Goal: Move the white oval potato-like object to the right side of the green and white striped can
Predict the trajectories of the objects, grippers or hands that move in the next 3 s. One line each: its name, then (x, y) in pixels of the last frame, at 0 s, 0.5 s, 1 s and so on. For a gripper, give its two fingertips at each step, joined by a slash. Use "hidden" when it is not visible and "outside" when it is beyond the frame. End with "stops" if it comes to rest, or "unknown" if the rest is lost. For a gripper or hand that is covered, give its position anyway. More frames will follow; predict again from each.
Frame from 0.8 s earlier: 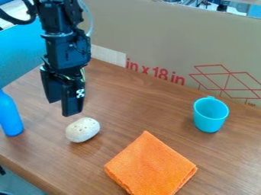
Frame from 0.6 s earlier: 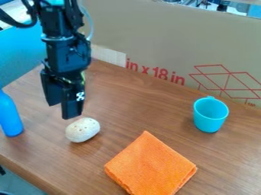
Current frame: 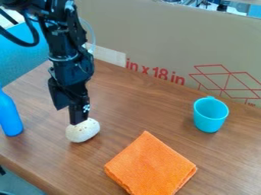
white oval potato: (83, 130) (82, 129) (79, 125) (87, 106) (94, 88) (97, 84) (99, 89)
black robot gripper: (63, 107)/(79, 122) (66, 122)/(82, 135) (64, 128)/(81, 140) (74, 111)/(90, 121) (84, 95)/(99, 101) (89, 92)/(103, 96) (88, 98)/(105, 102)

